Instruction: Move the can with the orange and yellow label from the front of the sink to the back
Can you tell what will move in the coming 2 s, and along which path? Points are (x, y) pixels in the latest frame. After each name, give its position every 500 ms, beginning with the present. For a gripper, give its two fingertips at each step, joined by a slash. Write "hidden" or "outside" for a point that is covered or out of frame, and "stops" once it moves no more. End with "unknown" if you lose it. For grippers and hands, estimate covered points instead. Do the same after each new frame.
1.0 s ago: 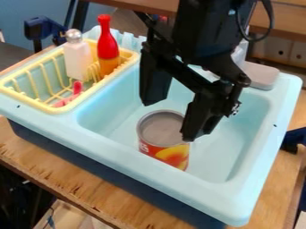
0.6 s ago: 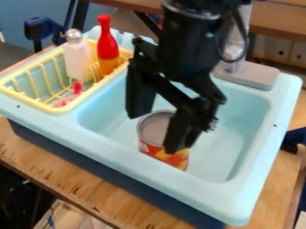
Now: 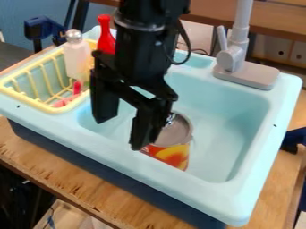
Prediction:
can with orange and yellow label: (164, 143) (164, 143) (174, 141) (178, 128) (182, 115)
black robot gripper: (107, 120)/(141, 147) (119, 132)/(149, 155) (136, 138)/(166, 159) (141, 123)/(170, 141) (146, 108)/(175, 124)

